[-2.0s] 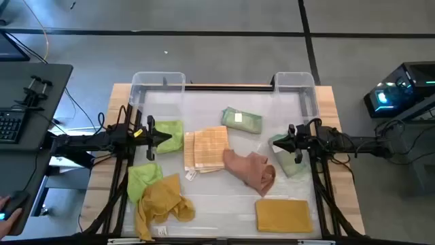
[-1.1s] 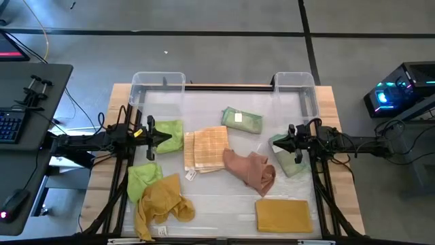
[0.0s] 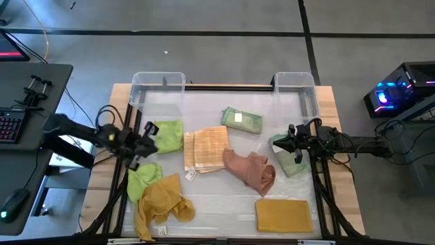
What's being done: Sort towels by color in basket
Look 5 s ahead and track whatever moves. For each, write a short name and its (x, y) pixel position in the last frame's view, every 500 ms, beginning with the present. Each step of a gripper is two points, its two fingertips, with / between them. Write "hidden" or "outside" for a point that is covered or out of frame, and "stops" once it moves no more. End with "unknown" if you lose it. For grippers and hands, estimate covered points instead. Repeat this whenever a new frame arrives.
lime green towel: (168, 136) (168, 136) (168, 136) (168, 136) (169, 136) (175, 135) (172, 110) (166, 95) (163, 98) stops
robot's left gripper: (161, 149)/(161, 149) (187, 148)/(187, 150) (170, 144)/(173, 150) (170, 142)/(174, 149) (172, 141)/(175, 147) (179, 140)/(179, 140) (170, 95)/(170, 95) (156, 80)/(160, 84) (151, 76)/(157, 81) (194, 108)/(198, 114) (212, 141)/(213, 148)

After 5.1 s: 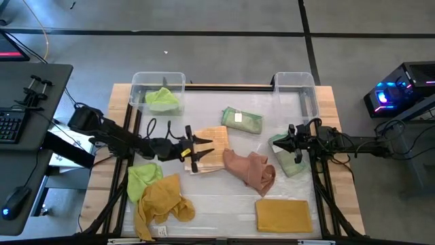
pinkish brown towel: (251, 170) (251, 170) (251, 170) (251, 169) (250, 167) (250, 164) (266, 131) (294, 85) (304, 81) (303, 87) (299, 96)
robot's right gripper: (274, 143)/(274, 143) (278, 142)/(278, 142) (256, 158)/(255, 156) (245, 173)/(245, 164) (250, 173)/(252, 165) (251, 164)/(251, 163) (271, 129)/(271, 127) (309, 78)/(310, 77) (305, 76)/(306, 75) (306, 79)/(311, 76) (293, 88)/(300, 84)

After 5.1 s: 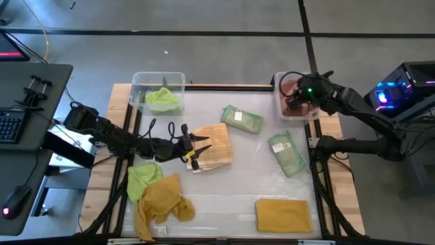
sage green towel: (287, 154) (287, 154) (287, 154) (286, 154) (282, 154) (259, 156) (237, 158) (234, 158) (235, 161) (203, 128) (177, 101)
robot's left gripper: (210, 138)/(212, 145) (210, 139)/(212, 145) (209, 139)/(211, 145) (209, 139)/(211, 145) (210, 138)/(212, 144) (212, 140)/(214, 147) (222, 155)/(222, 162) (238, 153)/(239, 165) (238, 159)/(238, 165) (201, 123)/(202, 124) (161, 83)/(164, 85)
robot's right gripper: (294, 91)/(300, 88) (272, 121)/(276, 115) (272, 155)/(275, 149) (289, 163)/(297, 157) (285, 161)/(286, 160) (253, 154)/(253, 153) (242, 160)/(242, 160) (239, 163)/(239, 162) (240, 165)/(240, 164) (241, 149)/(244, 143) (241, 150)/(244, 144)

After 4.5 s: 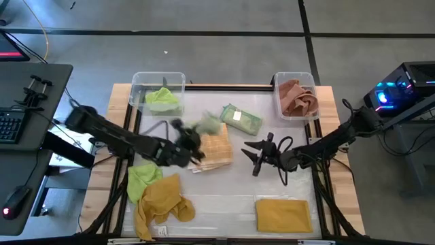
sage green towel: (203, 128) (177, 101) (161, 87) (162, 92) (162, 94) stops
orange checked towel: (209, 147) (209, 147) (209, 147) (209, 147) (209, 147) (209, 147) (209, 151) (221, 145) (256, 112) (291, 80) (297, 81)
robot's left gripper: (201, 123)/(202, 124) (161, 83)/(164, 85) (152, 78)/(160, 83) (150, 75)/(161, 81) (179, 87)/(187, 95) (180, 109)/(187, 118) (177, 121)/(184, 131) (179, 125)/(186, 134) (184, 127)/(191, 136) (192, 128)/(198, 138) (192, 129)/(198, 138)
robot's right gripper: (241, 149)/(244, 143) (241, 150)/(244, 144) (242, 151)/(245, 145) (242, 151)/(245, 146) (234, 152)/(236, 147) (211, 150)/(213, 141) (218, 155)/(219, 148) (223, 158)/(223, 157) (246, 143)/(247, 141) (304, 86)/(305, 85) (312, 88)/(314, 87)

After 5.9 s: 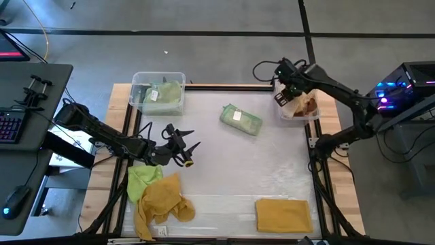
mustard yellow towel: (283, 216) (283, 216) (283, 216) (283, 216) (283, 216) (283, 216) (283, 216) (286, 218) (269, 191) (264, 182) (264, 183)
robot's left gripper: (194, 132)/(200, 142) (195, 131)/(200, 142) (196, 130)/(201, 140) (196, 130)/(201, 140) (196, 130)/(202, 141) (197, 129)/(203, 139) (198, 129)/(204, 139) (202, 132)/(208, 142) (207, 134)/(211, 145) stops
robot's right gripper: (288, 96)/(293, 92) (301, 90)/(307, 87) (303, 96)/(307, 94) (297, 103)/(300, 101) (276, 105)/(279, 103) (261, 179)/(260, 175) (267, 209)/(266, 201) (280, 217)/(277, 208) (263, 180)/(263, 179) (259, 177)/(260, 176) (259, 186)/(262, 177)

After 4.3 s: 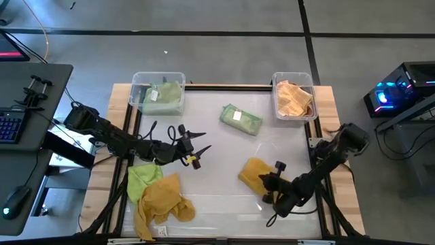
mustard yellow towel: (264, 182) (264, 182) (263, 183) (257, 184) (274, 150) (295, 108) (298, 99) (295, 98) stops
robot's right gripper: (259, 176)/(259, 176) (259, 183)/(262, 176) (260, 188)/(264, 180) (258, 188)/(258, 187) (262, 157)/(263, 156) (302, 95)/(302, 95) (290, 92)/(291, 91) (289, 95)/(294, 93) (290, 110)/(295, 108) (292, 111)/(295, 109) (278, 110)/(281, 107)

